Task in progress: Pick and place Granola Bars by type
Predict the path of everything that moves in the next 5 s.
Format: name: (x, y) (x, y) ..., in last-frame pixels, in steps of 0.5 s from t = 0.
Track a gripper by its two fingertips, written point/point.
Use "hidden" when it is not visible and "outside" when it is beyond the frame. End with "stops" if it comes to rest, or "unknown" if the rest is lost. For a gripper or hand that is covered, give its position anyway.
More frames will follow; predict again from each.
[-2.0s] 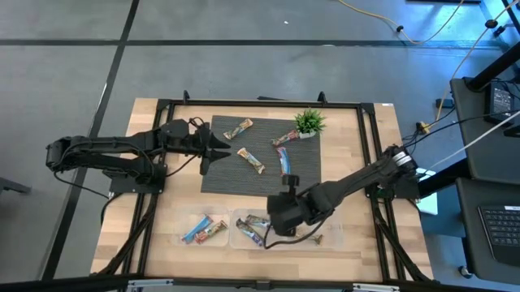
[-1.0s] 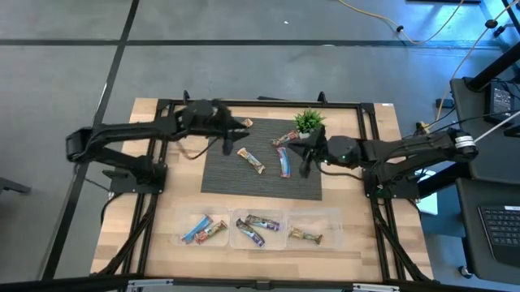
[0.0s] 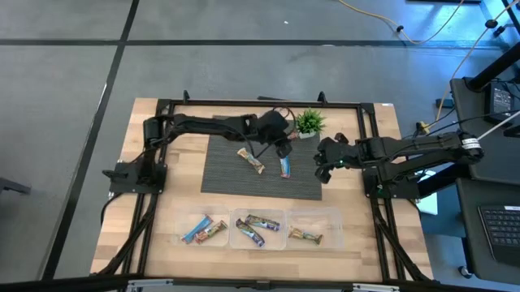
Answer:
blue granola bar: (284, 161) (284, 162) (284, 163) (284, 163) (285, 163) (285, 163) (286, 163) (282, 164) (264, 171) (253, 175) hidden
robot's left gripper: (288, 136)/(291, 140) (283, 146)/(288, 149) (285, 152)/(289, 154) (285, 152)/(290, 155) (284, 153)/(292, 158) (281, 158)/(289, 161) (281, 160)/(287, 162) (285, 160)/(286, 161) (277, 165)/(277, 166) (236, 189)/(236, 189) (212, 208)/(212, 209)
robot's right gripper: (314, 158)/(315, 157) (314, 158)/(315, 157) (315, 158)/(315, 157) (315, 158)/(315, 157) (315, 158)/(315, 157) (315, 158)/(315, 157) (315, 158)/(316, 157) (315, 158)/(316, 157) (315, 158)/(315, 156) (308, 155)/(309, 154) (298, 150)/(299, 149)

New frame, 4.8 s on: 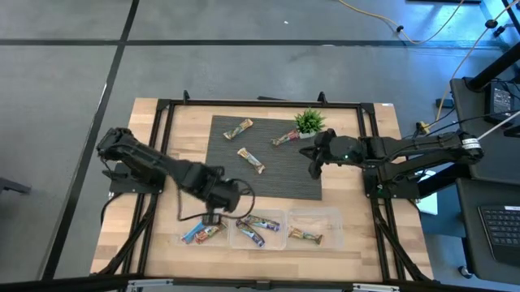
robot's left gripper: (222, 200)/(222, 200) (207, 224)/(207, 224) (206, 233)/(206, 233) (208, 224)/(208, 224) (205, 228)/(205, 228) (206, 227)/(206, 227) (209, 220)/(209, 226) (215, 195)/(216, 201) stops
robot's right gripper: (300, 151)/(301, 150) (296, 145)/(297, 144) (295, 144)/(296, 143) (288, 148)/(288, 147) (270, 154)/(270, 153) (264, 157)/(266, 153) (263, 154)/(267, 145) (255, 150)/(260, 140) (249, 163)/(252, 153) (253, 167)/(255, 159) (254, 164)/(255, 161)

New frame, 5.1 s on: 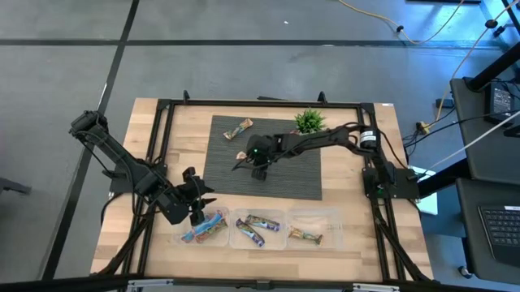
tan and white granola bar: (252, 160) hidden hidden (308, 228) (310, 227) (312, 227) stops
robot's left gripper: (215, 192)/(217, 198) (214, 188)/(216, 195) (218, 180)/(220, 186) (223, 180)/(225, 186) (223, 180)/(226, 187) (223, 177)/(226, 187) (231, 151)/(235, 160) (235, 123)/(240, 129) (236, 125)/(240, 131) (235, 130)/(240, 136) (235, 130)/(239, 135)
robot's right gripper: (254, 163)/(255, 160) (264, 168)/(265, 164) (295, 214)/(297, 210) (314, 233)/(316, 230) (317, 231)/(319, 228) (317, 232)/(319, 228) (315, 232)/(319, 222) (305, 200)/(311, 192) (299, 185)/(307, 179) stops

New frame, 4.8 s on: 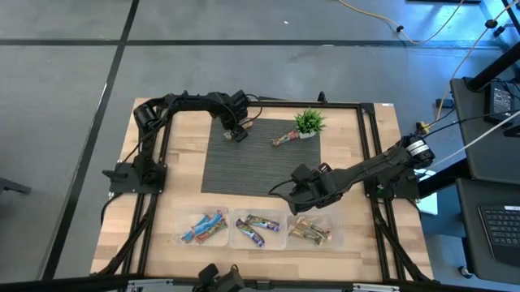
gold granola bar: (238, 129) (238, 128) (248, 122) (261, 160) (263, 190) (262, 215) (264, 215) (264, 216) (282, 221) (299, 226) hidden
robot's left gripper: (235, 129)/(239, 135) (236, 131)/(237, 132) (247, 122)/(248, 123) (261, 160)/(261, 162) (257, 208)/(257, 211) (264, 214)/(264, 217) (266, 215)/(266, 218) (266, 217)/(265, 220) (258, 212)/(258, 221) stops
robot's right gripper: (298, 186)/(305, 179) (299, 186)/(306, 180) (297, 185)/(304, 178) (287, 199)/(292, 189) (275, 216)/(278, 204) (267, 219)/(271, 199) (264, 227)/(264, 208) (264, 221)/(264, 214) (268, 220)/(269, 214) (304, 227)/(306, 222) (310, 226)/(312, 221)

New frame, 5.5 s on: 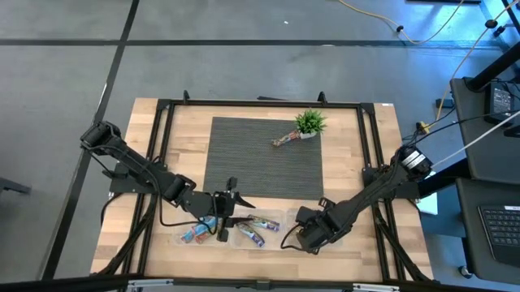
red and blue granola bar: (287, 139) (287, 139) (287, 139) (287, 139) (287, 139) (287, 139) (287, 139) (287, 139) (287, 139) (287, 138) (279, 131)
robot's left gripper: (256, 209)/(255, 218) (265, 177)/(265, 185) (269, 129)/(270, 135) (278, 131)/(280, 137) (279, 132)/(281, 138) (270, 133)/(270, 139) (253, 126)/(254, 132) (253, 132)/(254, 138) (252, 135)/(253, 141) (252, 135)/(253, 141) (245, 135)/(246, 141)
robot's right gripper: (311, 229)/(313, 224) (313, 231)/(317, 221) (310, 201)/(318, 192) (305, 190)/(314, 182) (304, 188)/(312, 179) (293, 164)/(297, 154) (282, 136)/(282, 126) (286, 144)/(282, 132) (286, 144)/(282, 132) (285, 142)/(283, 137) (284, 138)/(284, 136)

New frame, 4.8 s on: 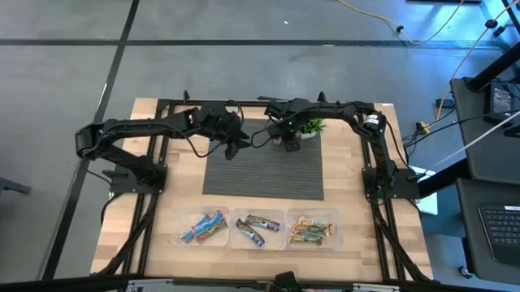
red and blue granola bar: (287, 137) (264, 122) (234, 116) (224, 123) (220, 128) (219, 128) (219, 129) (219, 134) (216, 157) (209, 193) (206, 212)
robot's left gripper: (250, 138)/(251, 144) (234, 126)/(235, 133) (230, 129)/(231, 135) (231, 133)/(230, 143) (231, 127)/(229, 141) (230, 126)/(229, 140) (229, 127)/(228, 133) (230, 133)/(229, 136) (221, 156)/(221, 159) (207, 199)/(207, 203) (199, 219)/(199, 223)
robot's right gripper: (284, 140)/(284, 138) (265, 128)/(265, 126) (229, 118)/(228, 115) (218, 123)/(218, 121) (216, 129)/(216, 126) (216, 128)/(217, 125) (217, 128)/(217, 126) (225, 136)/(225, 129) (272, 144)/(275, 137) (285, 150)/(288, 143) (283, 168)/(287, 160)

